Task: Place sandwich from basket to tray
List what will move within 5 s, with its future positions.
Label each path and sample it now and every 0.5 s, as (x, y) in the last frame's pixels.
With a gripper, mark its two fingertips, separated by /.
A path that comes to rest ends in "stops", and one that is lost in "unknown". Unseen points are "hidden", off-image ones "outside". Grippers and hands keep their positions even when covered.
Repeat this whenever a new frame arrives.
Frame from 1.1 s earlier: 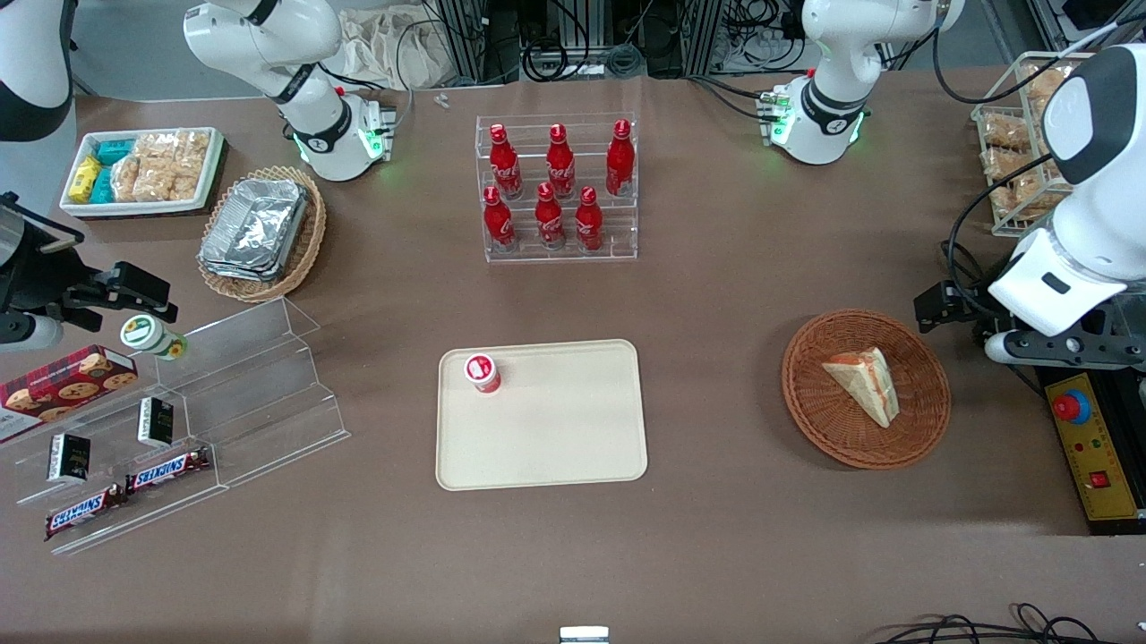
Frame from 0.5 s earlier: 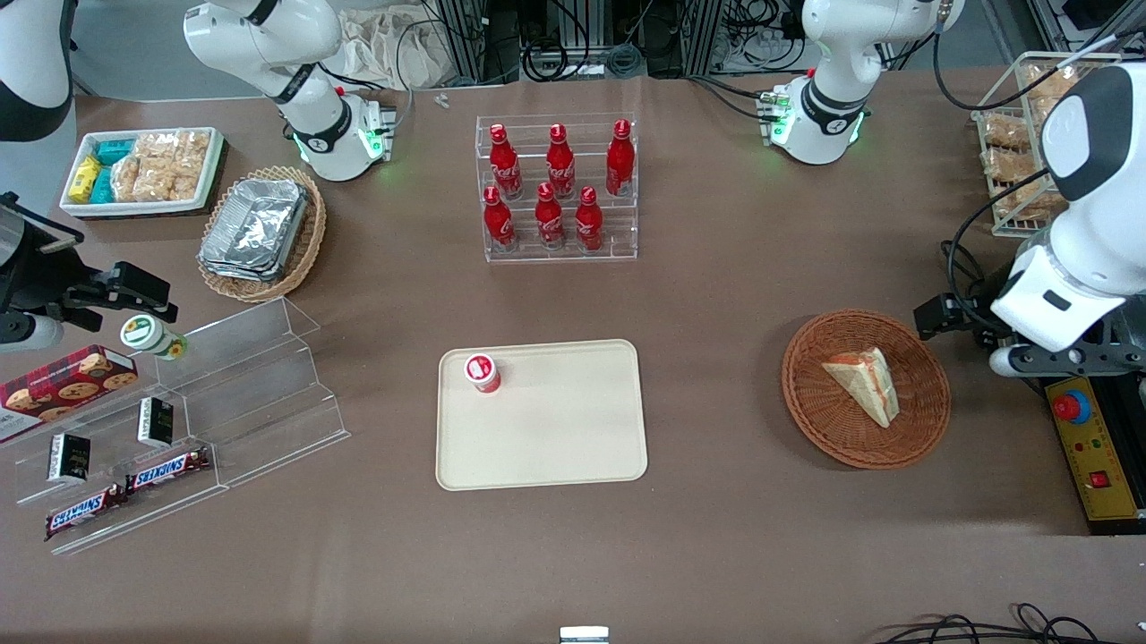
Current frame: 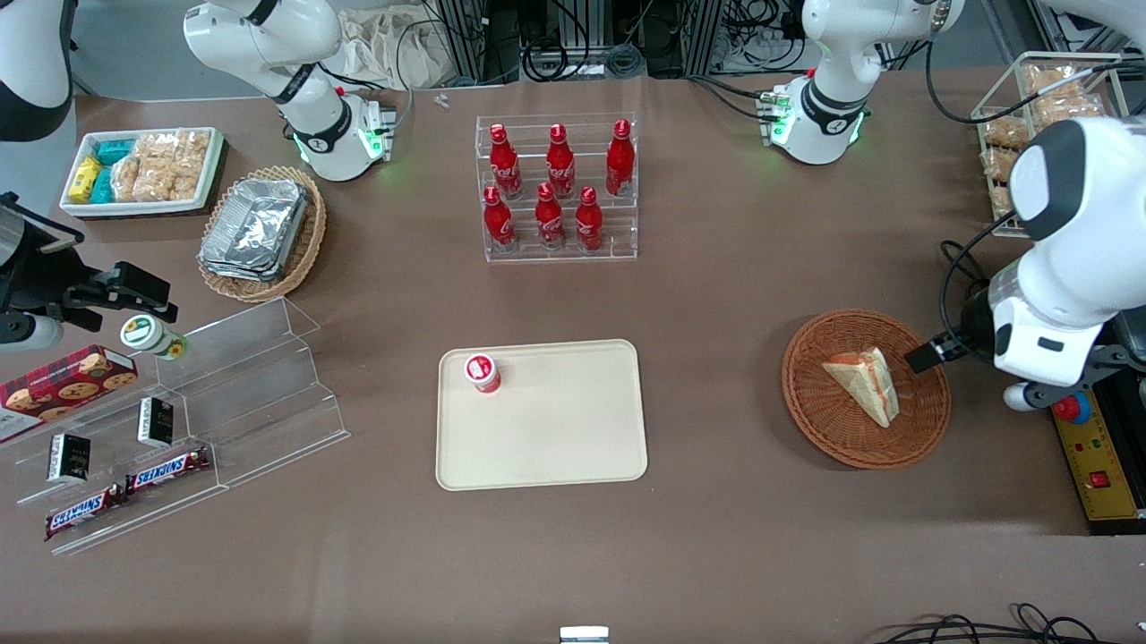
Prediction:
triangular sandwich: (865, 383) (865, 383) (865, 383) (865, 383) (865, 383) (865, 383) (874, 384) (912, 380) (887, 373) (755, 362) (664, 379)
gripper: (913, 369)/(965, 341) (888, 385)/(930, 351) (862, 392)/(900, 362) (862, 387)/(897, 357) (854, 388)/(887, 359) (853, 386)/(877, 363) (860, 382)/(873, 372) (912, 372)/(922, 367) (881, 357)/(893, 354) (743, 333)/(754, 333) (615, 353)/(625, 353)

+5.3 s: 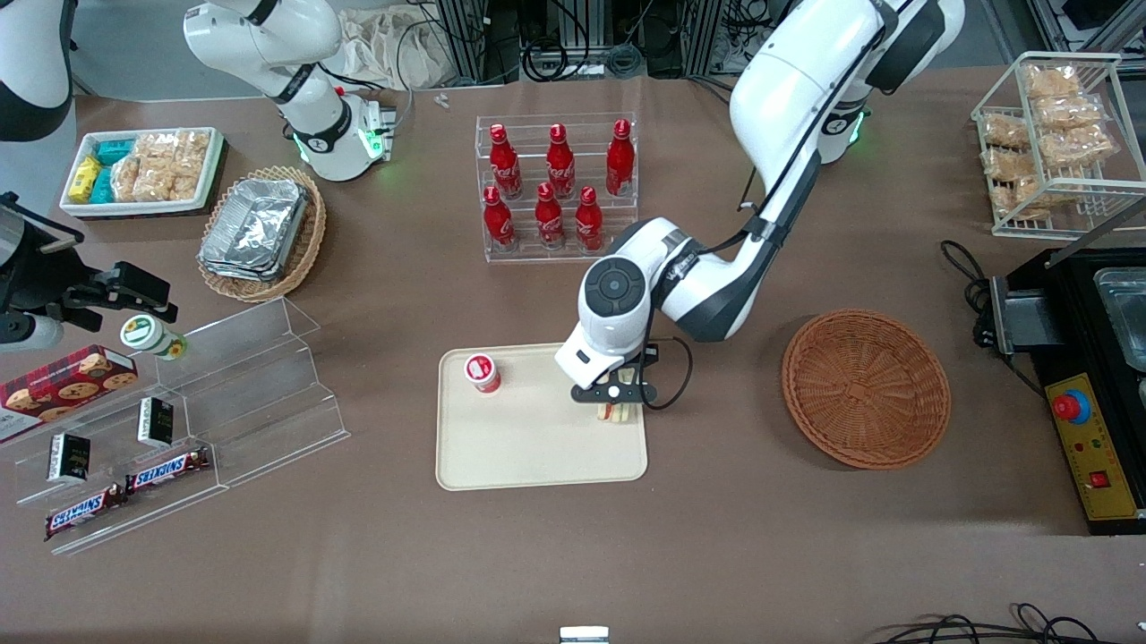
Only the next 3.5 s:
gripper: (612, 369)/(621, 369) (607, 384)/(616, 384) (608, 390)/(619, 390) (591, 392)/(634, 392) (627, 399)/(681, 394) (734, 377)/(795, 366) (849, 338)/(915, 337) (927, 326)/(997, 325)

